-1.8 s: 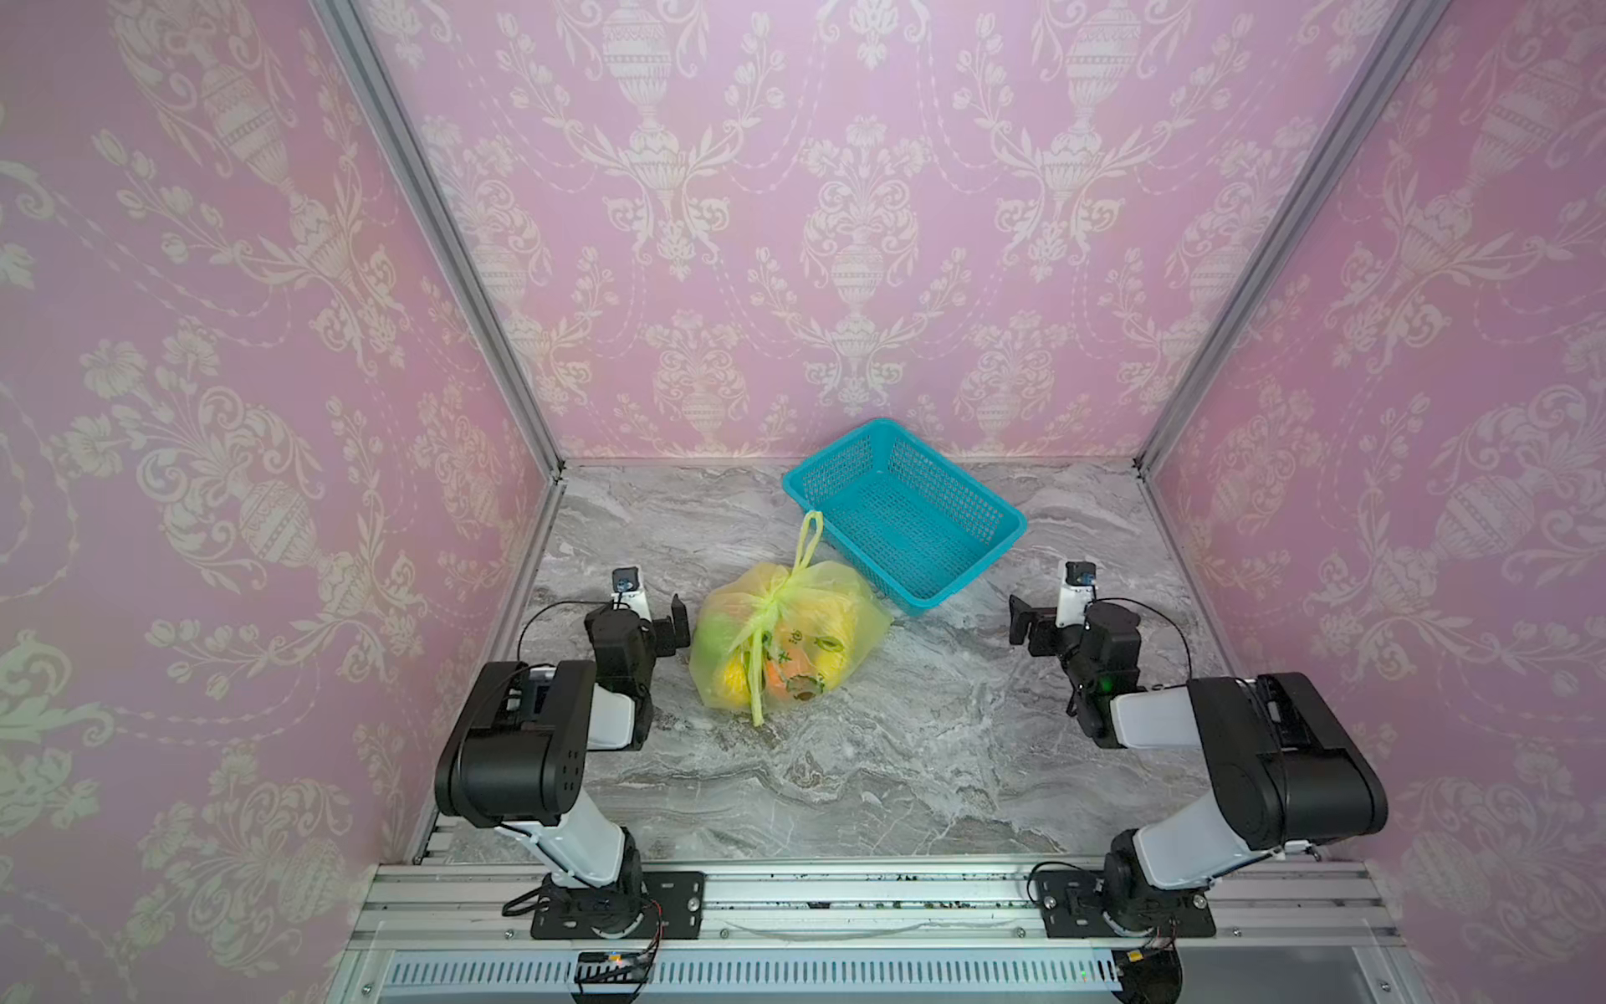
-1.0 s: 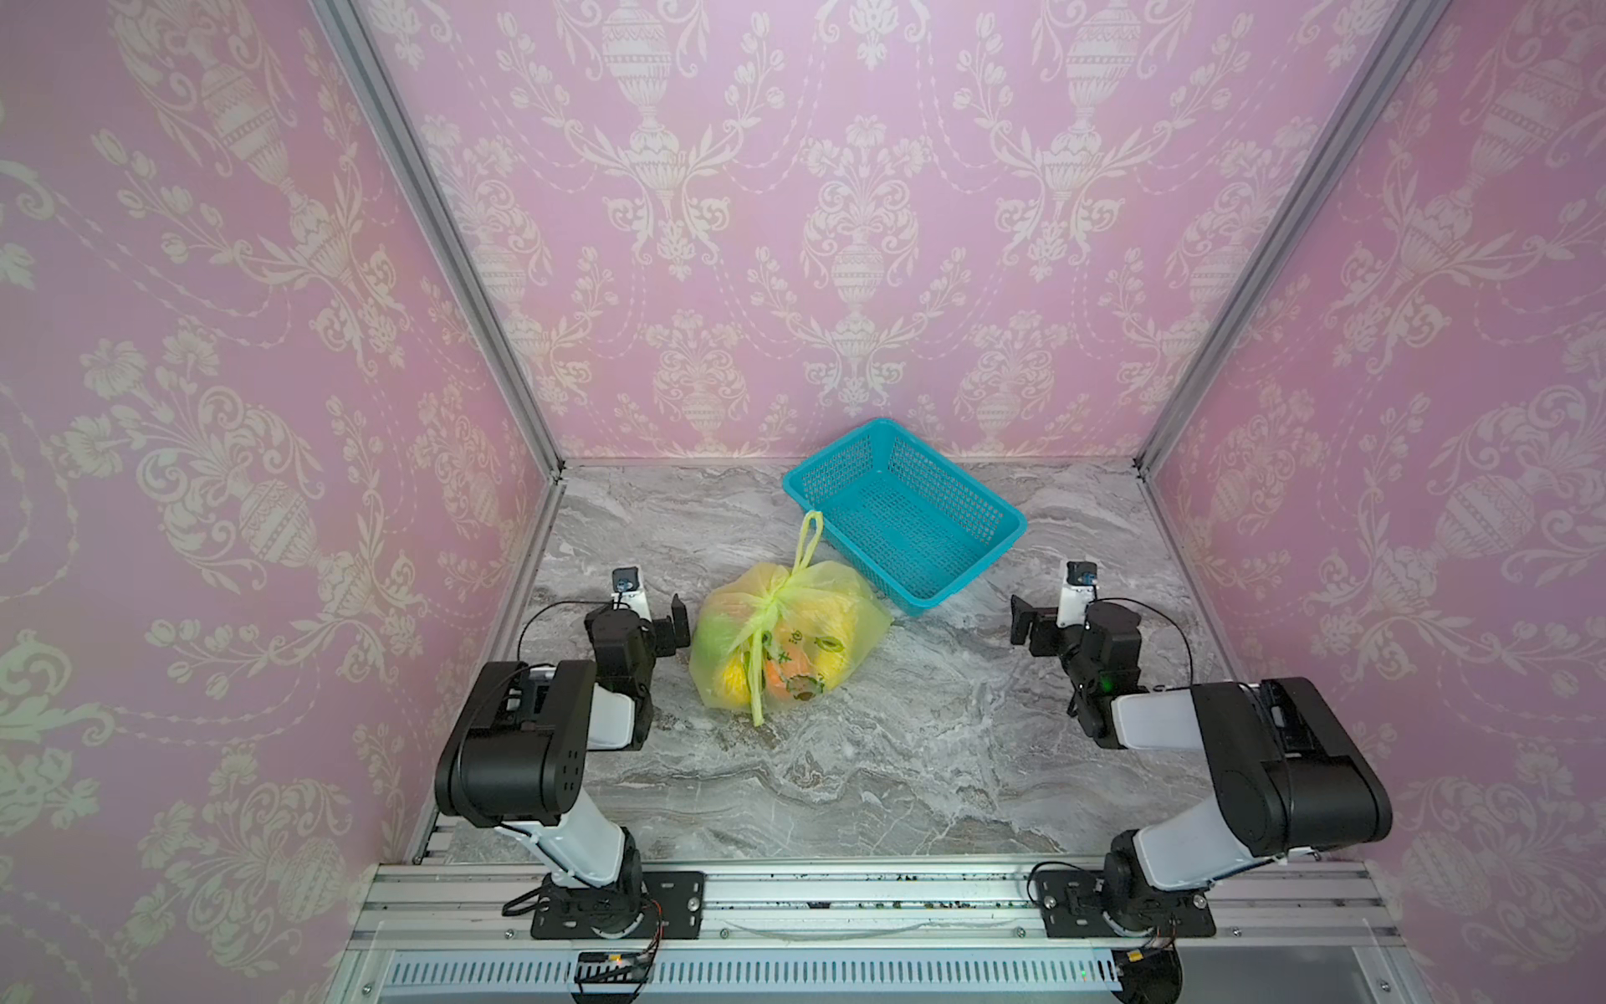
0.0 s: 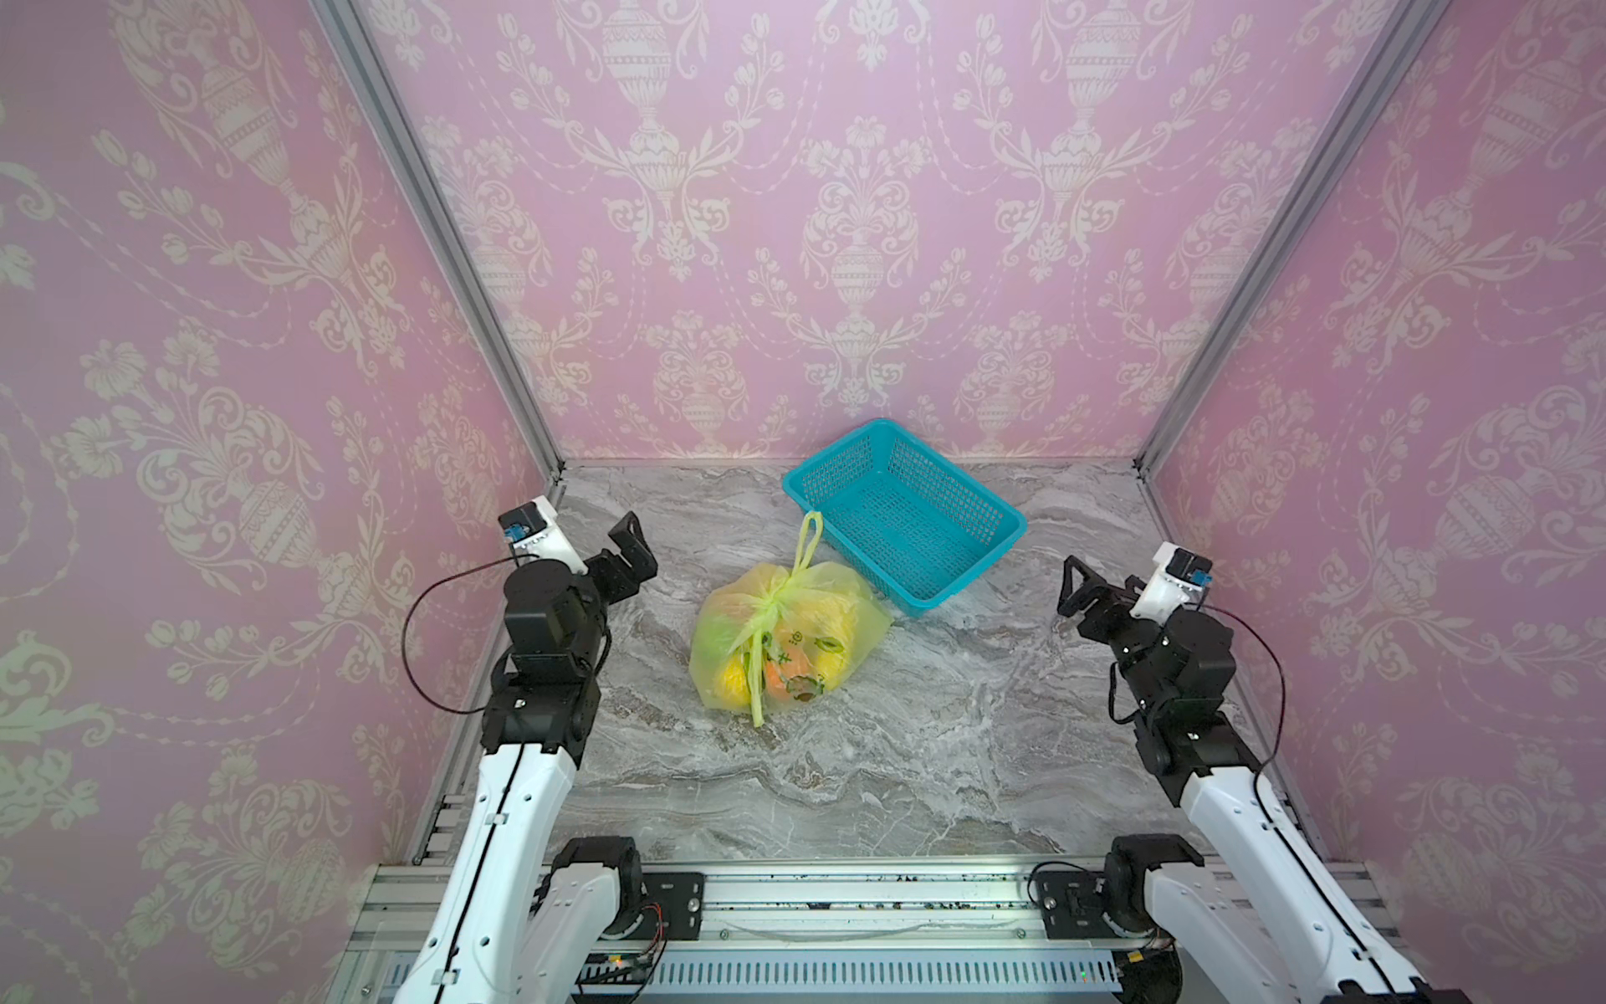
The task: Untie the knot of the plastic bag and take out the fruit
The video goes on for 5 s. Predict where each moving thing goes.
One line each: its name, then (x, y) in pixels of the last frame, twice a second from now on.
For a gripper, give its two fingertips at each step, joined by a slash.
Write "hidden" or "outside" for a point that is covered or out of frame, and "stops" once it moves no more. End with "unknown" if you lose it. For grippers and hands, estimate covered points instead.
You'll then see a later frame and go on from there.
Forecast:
robot's left gripper: (569, 545)/(632, 517) (611, 593)/(662, 567) (653, 595)/(701, 581) (696, 596)/(746, 588) (710, 597)/(765, 595) (728, 591)/(782, 593) (751, 598)/(797, 603) (779, 603)/(779, 603) (744, 589)/(744, 589) (706, 586)/(706, 586) (682, 596)/(682, 596)
robot's right gripper: (1068, 559)/(1124, 577) (962, 569)/(1008, 561) (873, 603)/(917, 582) (801, 607)/(842, 582) (809, 608)/(819, 602) (843, 588)/(844, 588) (847, 591)/(848, 590) (849, 589)/(850, 588) (868, 586)/(869, 586) (888, 591)/(889, 590) (905, 593)/(906, 593)

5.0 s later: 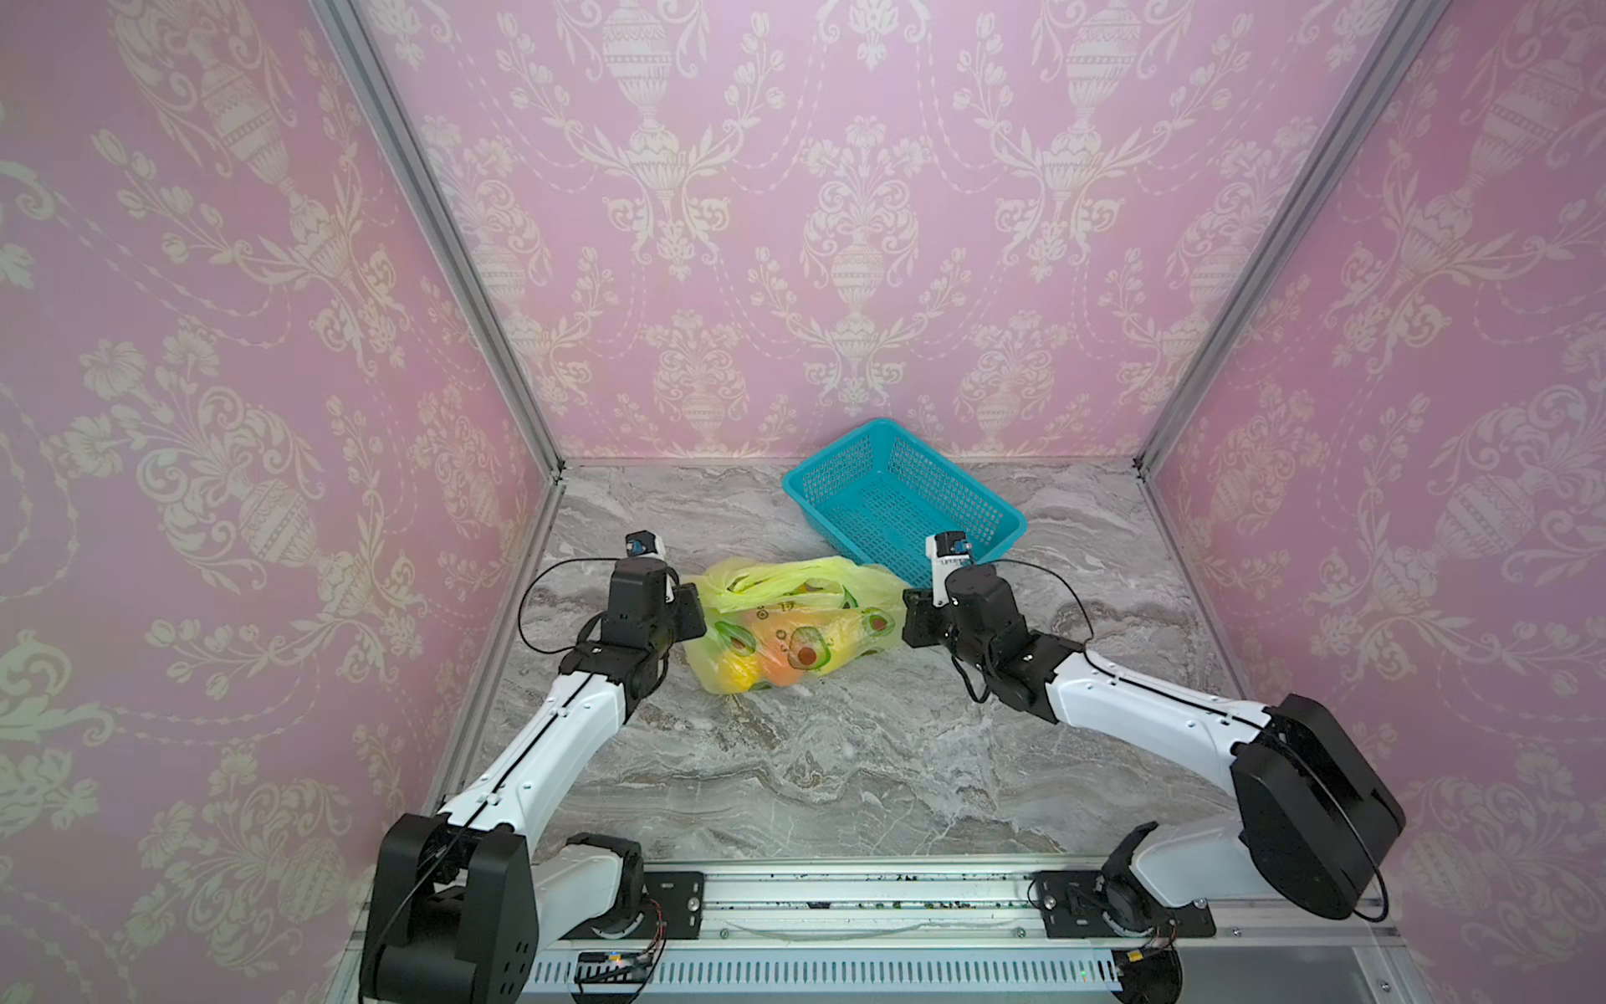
robot's left gripper: (682, 596)/(682, 596) (699, 591)/(699, 591) (680, 586)/(716, 576) (757, 593)/(811, 616) (752, 581)/(810, 611) (738, 584)/(738, 584) (748, 587)/(748, 587) (742, 584)/(742, 584) stops
robot's right gripper: (905, 593)/(906, 593) (925, 591)/(926, 591) (917, 581)/(944, 580) (877, 590)/(917, 575) (891, 593)/(897, 591) (897, 590)/(902, 588) (856, 621)/(896, 593) (799, 603)/(839, 570) (841, 539)/(842, 539) (816, 575)/(864, 545) (844, 554)/(845, 553)

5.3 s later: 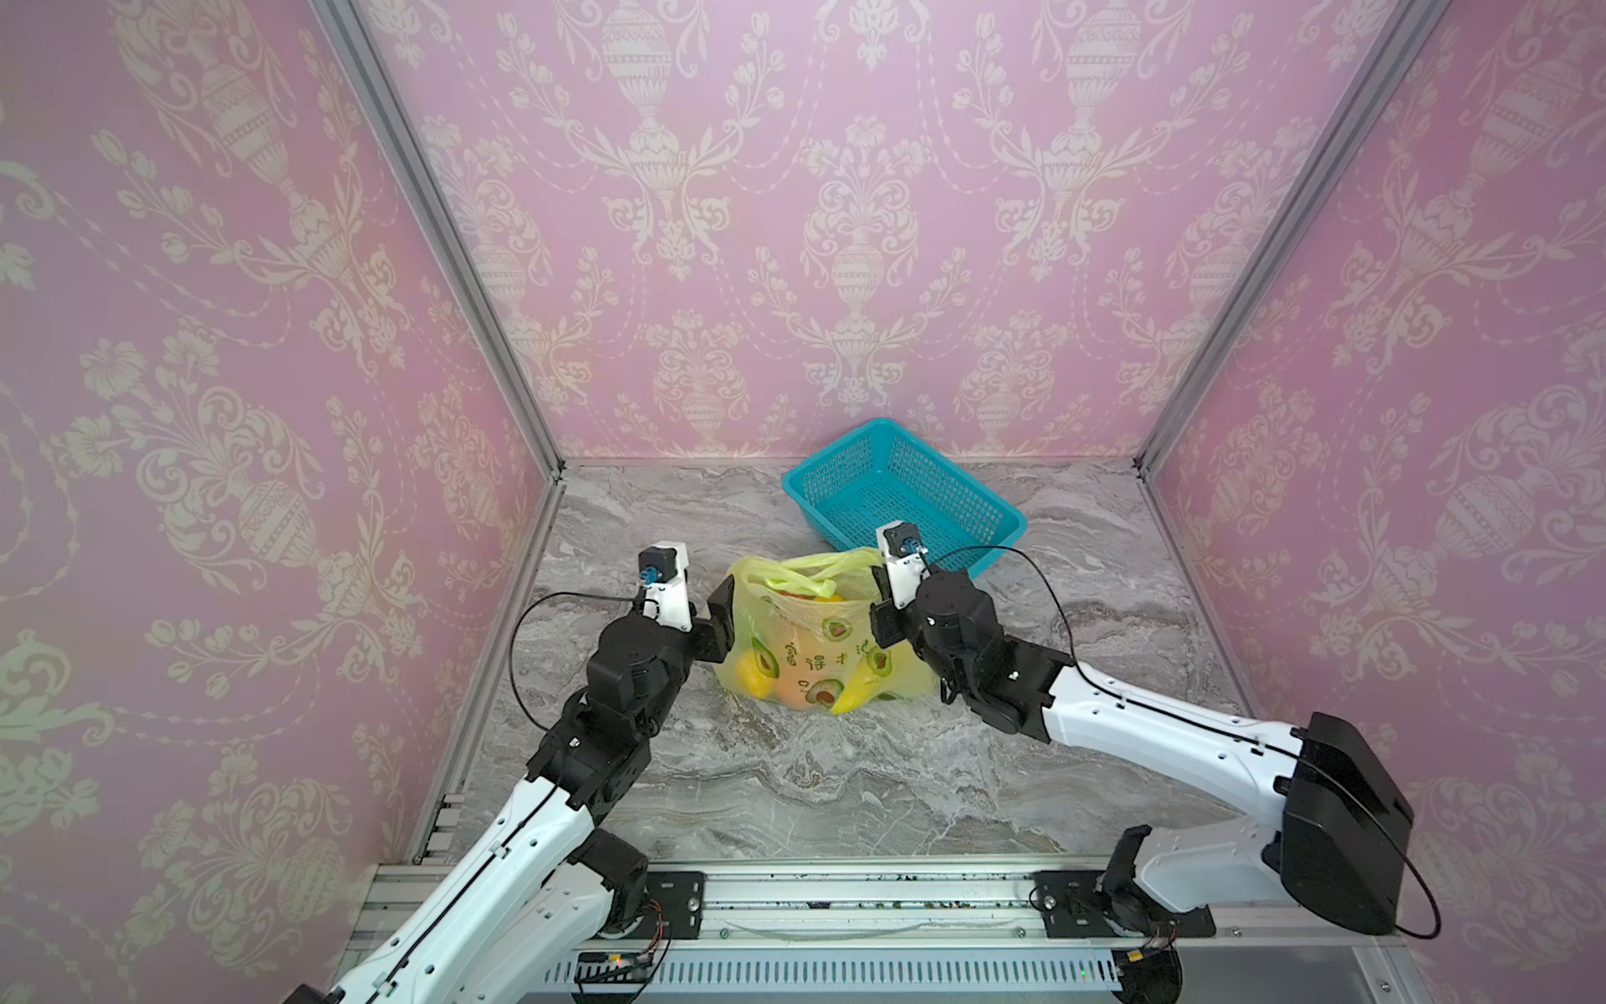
yellow plastic bag of fruit: (821, 633) (831, 640) (836, 638) (837, 638) (838, 638) (830, 631) (816, 620) (792, 618) (781, 629) (780, 632) (771, 617)
round yellow-orange fruit: (826, 600) (846, 617) (853, 617) (854, 616) (856, 615) (846, 620) (828, 630) (809, 623) (808, 632) (806, 637) (802, 624)
robot's left gripper: (688, 575)/(732, 579) (649, 410)/(728, 408) (765, 474)/(813, 503) (822, 525)/(851, 565) (823, 535)/(851, 582) (841, 557)/(841, 558) (802, 521)/(802, 521) (769, 531)/(769, 531) (792, 556)/(792, 556) (792, 560)/(793, 560) (734, 508)/(735, 508)
robot's right gripper: (873, 568)/(874, 567) (880, 576)/(881, 575) (900, 570)/(901, 570) (904, 566)/(905, 566) (905, 565)/(906, 565) (903, 565)/(904, 565) (878, 572)/(906, 564) (866, 579)/(903, 566) (834, 622)/(877, 584) (820, 625)/(865, 586) (855, 591)/(857, 590)

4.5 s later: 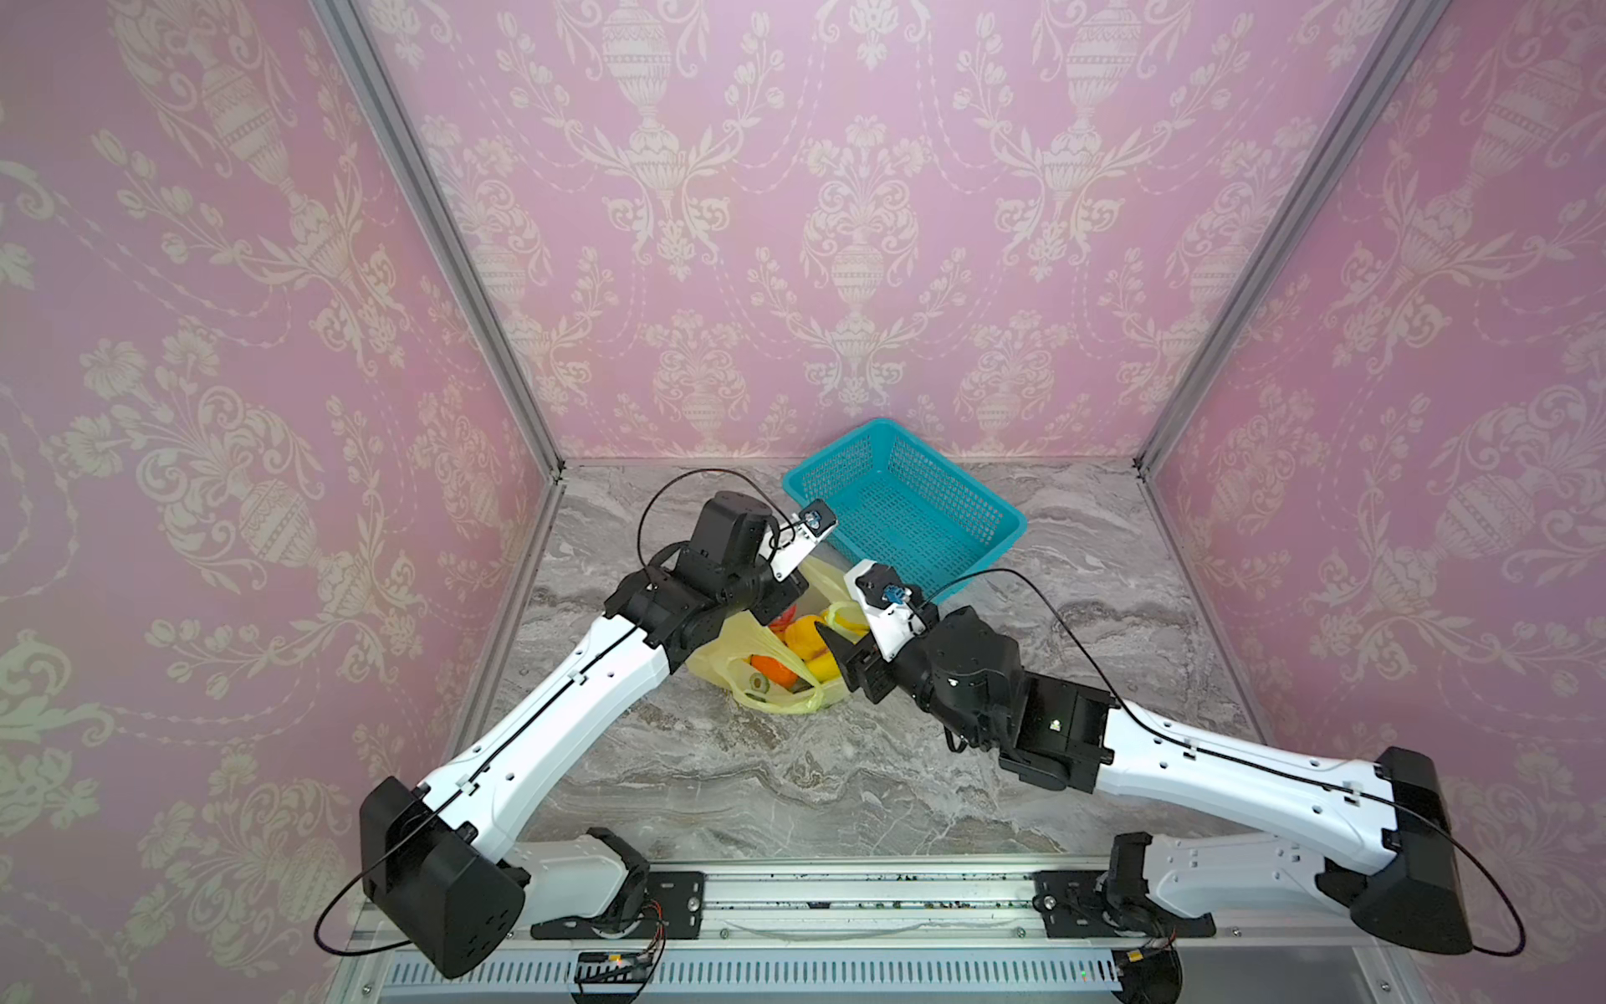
teal plastic basket: (903, 512) (903, 512) (903, 512) (903, 512) (903, 512) (903, 512) (906, 516) (918, 538) (935, 572) (949, 597) (949, 597)
round yellow-orange fruit: (806, 638) (802, 623) (789, 621) (782, 635) (783, 642) (794, 655) (807, 671) (811, 678) stops
robot's left gripper: (792, 560)/(792, 560) (734, 502)/(734, 502) (707, 537)/(707, 537) (721, 538)/(721, 538) stops
robot's right gripper: (819, 622)/(862, 586) (853, 591)/(856, 590) (840, 579)/(842, 577) (858, 584)/(884, 569) (924, 561)/(968, 546) (919, 524)/(958, 520) (899, 556)/(932, 551) (924, 597)/(956, 593) (929, 652)/(962, 644) (938, 691)/(966, 682) (873, 719)/(883, 712)

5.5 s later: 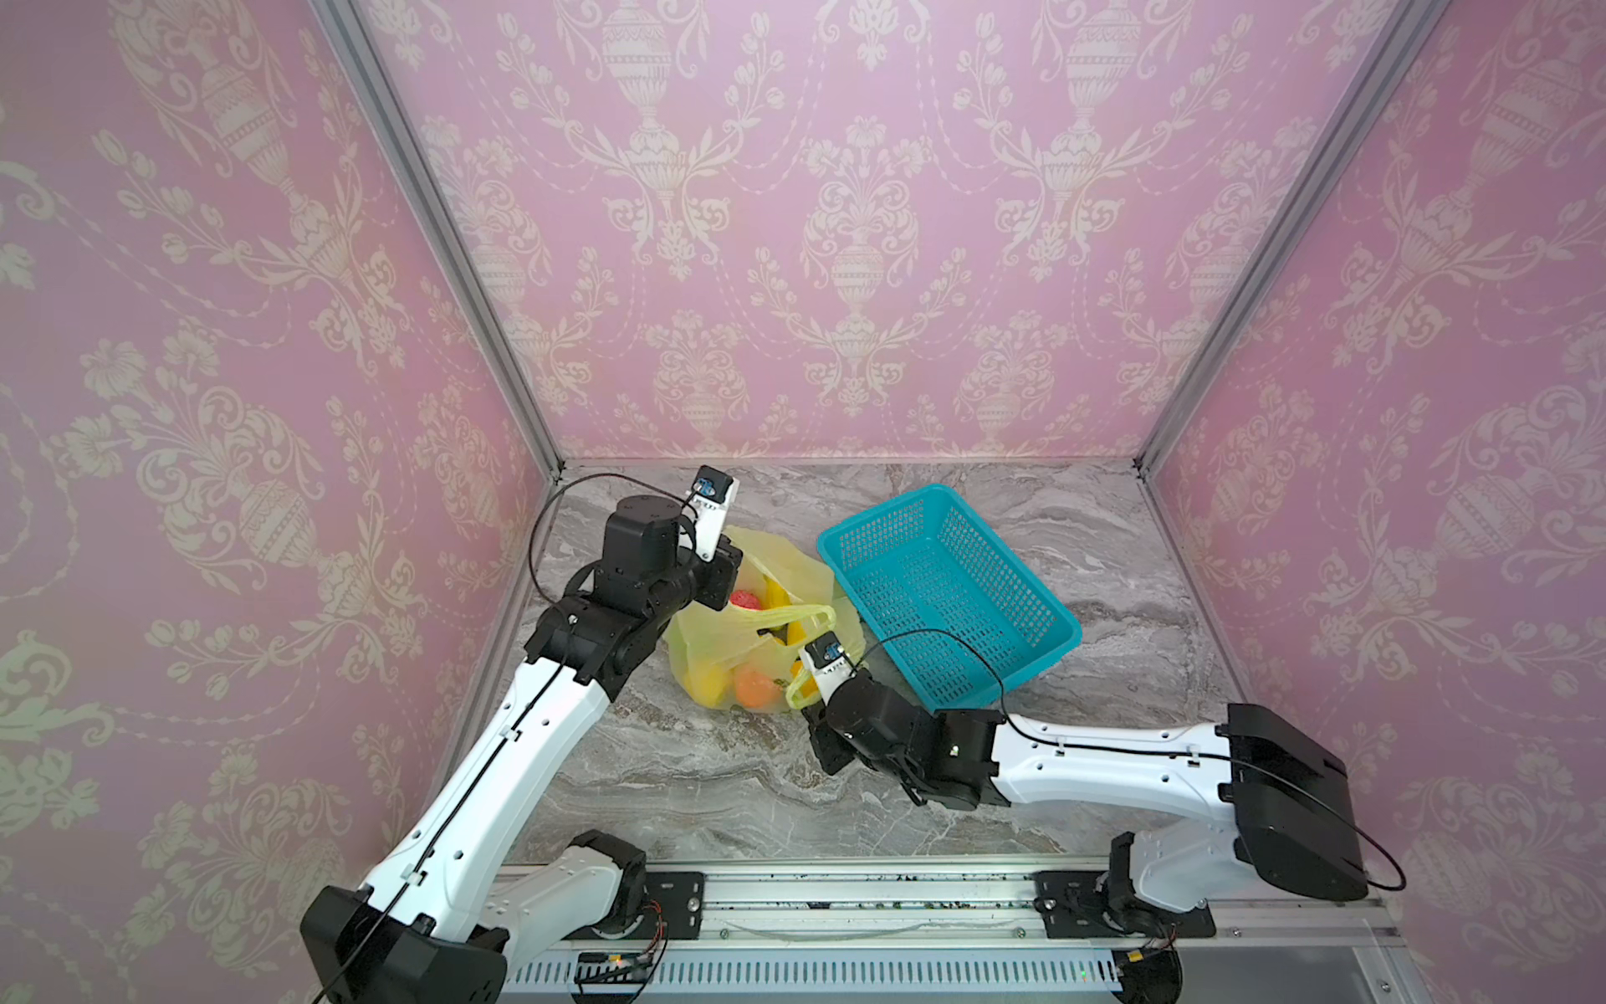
round yellow-orange fruit: (811, 685) (806, 679) (799, 675) (791, 670) (783, 665) (799, 652) (873, 622) (969, 601) (969, 627) stops
robot's right gripper: (802, 706)/(813, 699) (788, 674)/(817, 662) (772, 674)/(814, 657) (780, 671)/(821, 655) (770, 651)/(808, 638) (776, 646)/(807, 634) (850, 633)/(884, 622) (952, 597)/(986, 599) (953, 619)/(986, 620) (951, 631)/(990, 629) (941, 622)/(993, 618)

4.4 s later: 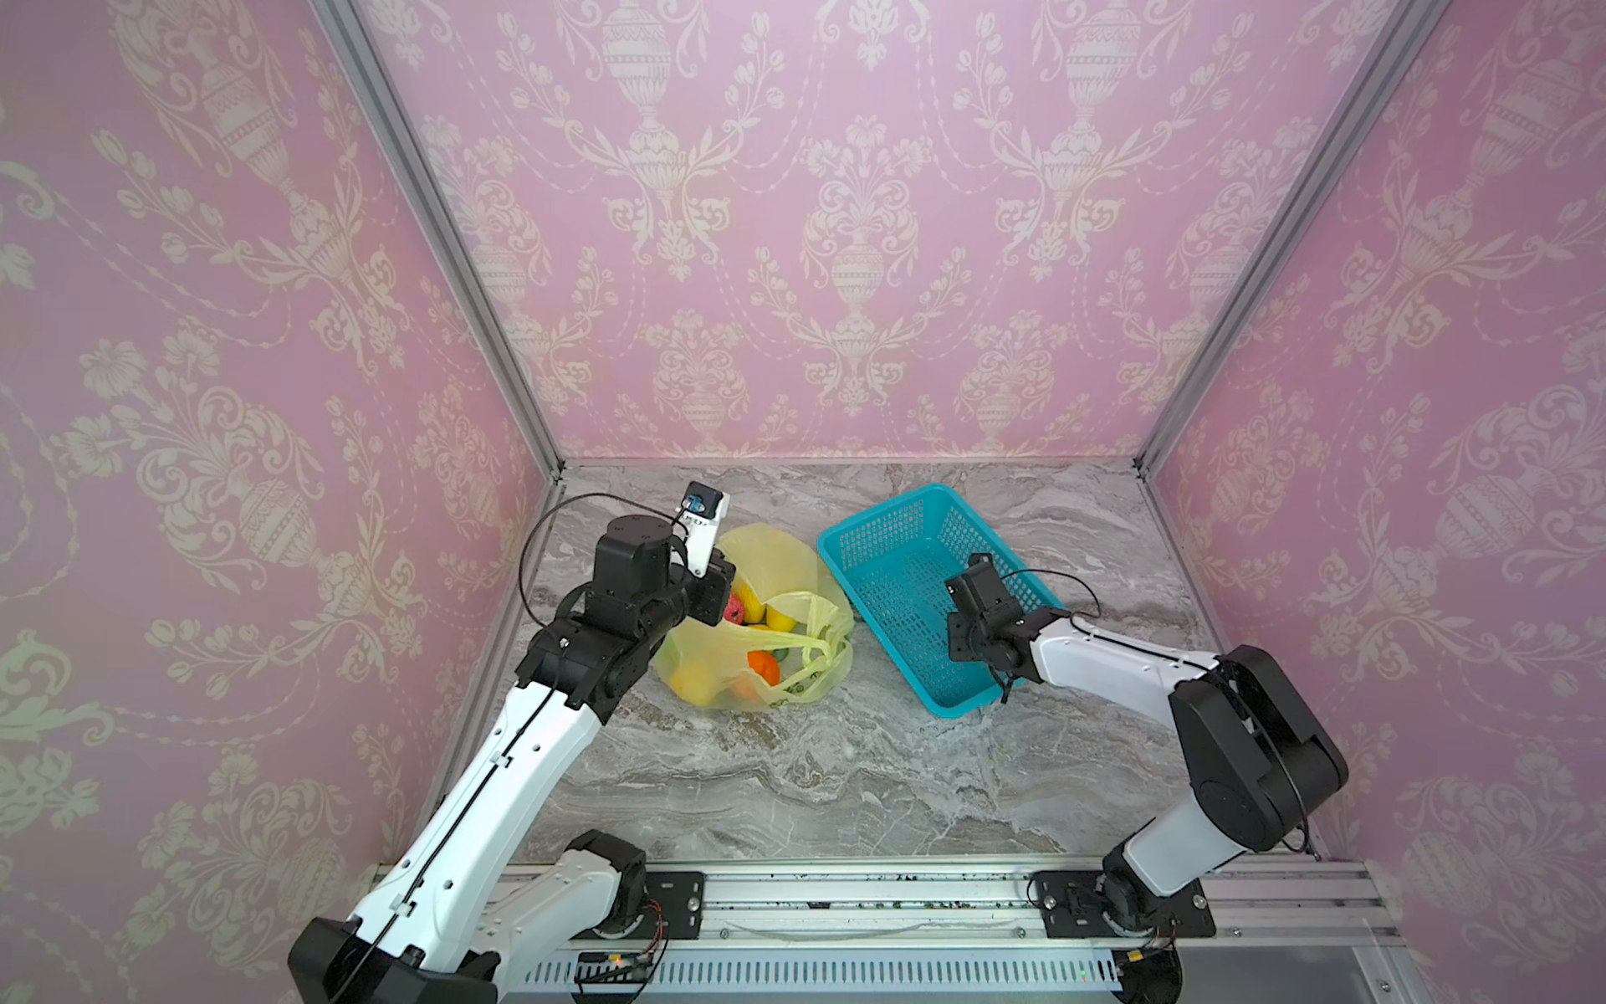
robot's right gripper: (956, 631)/(989, 630) (946, 622)/(996, 620) (907, 643)/(944, 627) (809, 703)/(843, 666) (872, 600)/(873, 600) (923, 600)/(924, 600) (907, 604)/(948, 597) (927, 632)/(954, 616) (831, 678)/(844, 664) (817, 652)/(831, 643) (769, 662)/(782, 651)

